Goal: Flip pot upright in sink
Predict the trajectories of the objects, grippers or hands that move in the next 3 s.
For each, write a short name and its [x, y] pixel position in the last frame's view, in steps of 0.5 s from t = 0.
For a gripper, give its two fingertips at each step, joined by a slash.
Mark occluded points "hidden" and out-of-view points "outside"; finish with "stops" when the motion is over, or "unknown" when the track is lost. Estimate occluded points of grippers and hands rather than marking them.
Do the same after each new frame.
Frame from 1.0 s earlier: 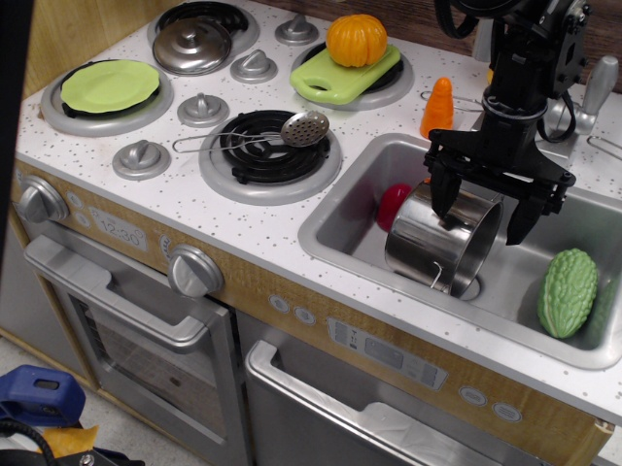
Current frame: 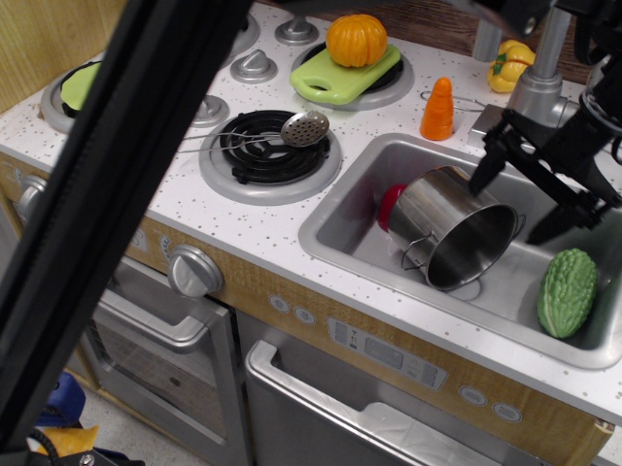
stainless steel pot: [453, 229] [446, 231] [455, 227] [449, 222] [450, 222] [457, 227] [486, 239]
black robot gripper: [472, 193]/[529, 242] [469, 200]/[508, 258] [424, 216]/[451, 280] [396, 197]/[419, 260] [398, 188]/[417, 248] [406, 187]/[421, 217] [429, 196]/[442, 216]

